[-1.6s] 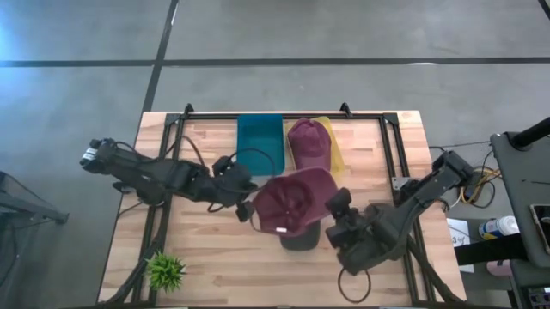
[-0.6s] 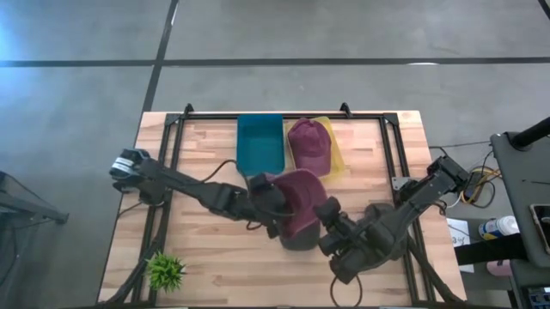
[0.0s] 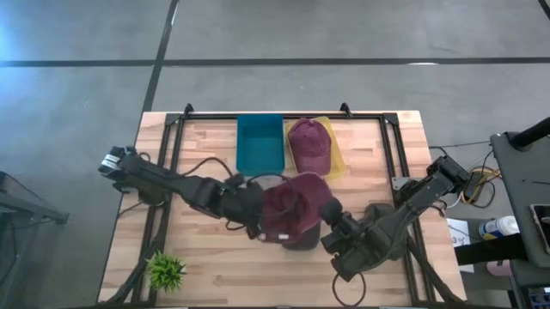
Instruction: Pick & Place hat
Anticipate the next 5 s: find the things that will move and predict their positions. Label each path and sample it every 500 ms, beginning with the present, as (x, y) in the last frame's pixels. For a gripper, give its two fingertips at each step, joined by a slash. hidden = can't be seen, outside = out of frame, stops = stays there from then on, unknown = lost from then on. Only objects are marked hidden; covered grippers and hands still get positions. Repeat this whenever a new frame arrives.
maroon cap: (295, 209) (296, 198) (296, 192) (290, 203) (285, 209) (283, 213) (283, 214) (284, 210) (284, 209) (282, 212) (280, 216)
robot's left gripper: (261, 203)/(262, 204) (248, 196)/(249, 197) (254, 208)/(255, 209) (279, 200)/(280, 201) (284, 204)/(284, 205) (276, 200)/(276, 202) (271, 209)/(271, 211) (282, 215)/(282, 217) (280, 214)/(280, 215) (266, 212)/(266, 213) (260, 212)/(260, 213)
robot's right gripper: (321, 207)/(321, 207) (325, 200)/(325, 200) (326, 198)/(326, 198) (315, 212)/(315, 212) (302, 218)/(302, 218) (304, 220)/(304, 220) (304, 220)/(304, 220) (300, 218)/(300, 218) (301, 218)/(301, 218) (304, 217)/(304, 217) (301, 221)/(301, 221)

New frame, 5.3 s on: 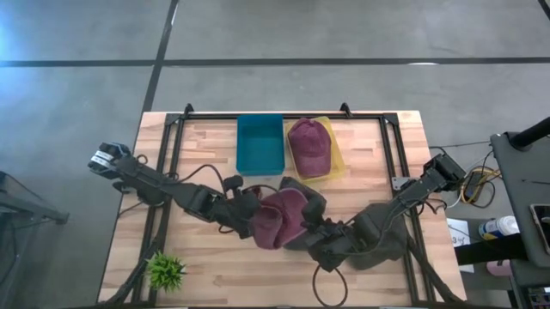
maroon cap: (278, 218) (278, 218) (277, 218) (283, 221) (288, 222) (291, 222) (293, 224) (293, 227) (293, 230) (291, 231) (288, 232)
robot's left gripper: (259, 202)/(260, 204) (257, 219)/(257, 221) (262, 235)/(262, 237) (275, 234)/(275, 235) (276, 234)/(276, 235) (288, 234)/(288, 235) (289, 235)/(289, 236) (295, 234)/(295, 235) (291, 234)/(292, 236) (282, 235)/(283, 238) (275, 239)/(275, 250)
robot's right gripper: (302, 225)/(302, 225) (301, 223)/(301, 223) (300, 223)/(300, 223) (303, 227)/(303, 227) (309, 225)/(309, 225) (309, 225)/(309, 225) (312, 220)/(312, 220) (306, 224)/(306, 224) (307, 231)/(307, 231) stops

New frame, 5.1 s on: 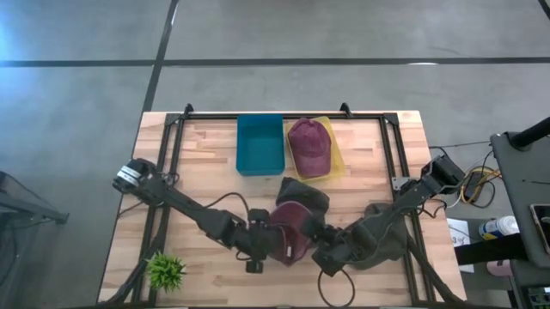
maroon cap: (288, 233) (285, 232) (284, 231) (283, 229) (280, 227) (273, 221) (270, 203) (283, 169) (307, 142) stops
robot's left gripper: (274, 238)/(274, 249) (258, 243)/(253, 252) (257, 241)/(253, 250) (257, 240)/(254, 251) (251, 245)/(248, 255) (245, 246)/(243, 257) (242, 229)/(242, 239) (230, 204)/(234, 213) (232, 185)/(238, 195) stops
robot's right gripper: (307, 232)/(307, 232) (307, 232)/(307, 232) (307, 231)/(307, 231) (306, 230)/(306, 230) (303, 232)/(303, 232) (299, 226)/(299, 226) (293, 218)/(293, 218) (302, 189)/(302, 189) (327, 162)/(327, 162) (323, 154)/(323, 154) (322, 157)/(322, 157)

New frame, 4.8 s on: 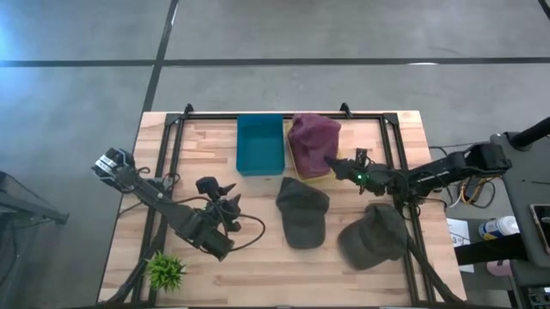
robot's left gripper: (235, 184)/(241, 194) (236, 184)/(241, 194) (236, 184)/(241, 193) (236, 184)/(241, 193) (237, 183)/(242, 193) (238, 181)/(243, 190) (248, 178)/(251, 188) (249, 173)/(252, 183) (274, 198)/(273, 209) (277, 198)/(276, 209) (286, 188)/(285, 199)
robot's right gripper: (323, 156)/(323, 156) (315, 154)/(315, 154) (313, 161)/(313, 161) (318, 159)/(321, 162) (332, 158)/(336, 160) (341, 152)/(346, 152) (331, 143)/(335, 141) (318, 147)/(322, 145) (327, 148)/(330, 144) (329, 211)/(332, 208) (319, 257)/(322, 256)

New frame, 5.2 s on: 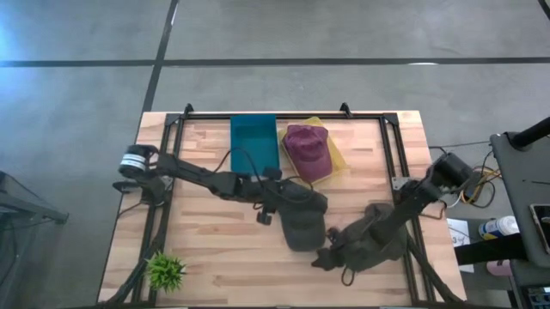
dark gray cap: (302, 215) (292, 214) (283, 214) (274, 209) (270, 208) (268, 210) (266, 209) (269, 200) (276, 193) (276, 209) (275, 215)
robot's left gripper: (286, 192)/(285, 202) (284, 214)/(281, 224) (279, 229)/(276, 239) (282, 229)/(279, 239) (264, 206)/(262, 216) (261, 216)/(260, 225) (269, 216)/(267, 226) (248, 192)/(251, 203) (248, 174)/(252, 185) (277, 212)/(278, 224) (274, 206)/(274, 218)
robot's right gripper: (312, 265)/(315, 264) (307, 248)/(311, 248) (312, 232)/(317, 232) (299, 223)/(303, 222) (298, 223)/(302, 222) (293, 221)/(298, 221) (282, 225)/(285, 222) (290, 215)/(290, 215) (298, 199)/(298, 199) (295, 206)/(295, 206) (294, 211)/(294, 211)

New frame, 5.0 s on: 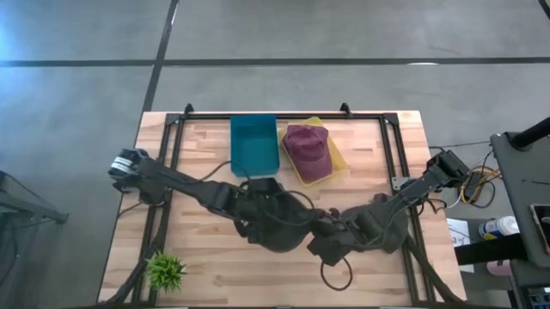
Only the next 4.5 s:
dark gray cap: (275, 215) (275, 211) (273, 216) (275, 213) (277, 215) (278, 214) (273, 213) (268, 213) (263, 212) (259, 211)
robot's left gripper: (274, 206)/(274, 218) (266, 189)/(268, 200) (269, 203)/(271, 214) (259, 179)/(262, 191) (229, 170)/(232, 180) (260, 196)/(262, 206) (270, 209)/(271, 220) (271, 207)/(271, 218) (254, 198)/(252, 210) (255, 187)/(255, 200)
robot's right gripper: (294, 211)/(294, 211) (297, 214)/(297, 214) (294, 213)/(294, 213) (297, 212)/(297, 212) (299, 214)/(299, 214) (298, 214)/(298, 214) (284, 205)/(284, 205) (278, 208)/(278, 208) stops

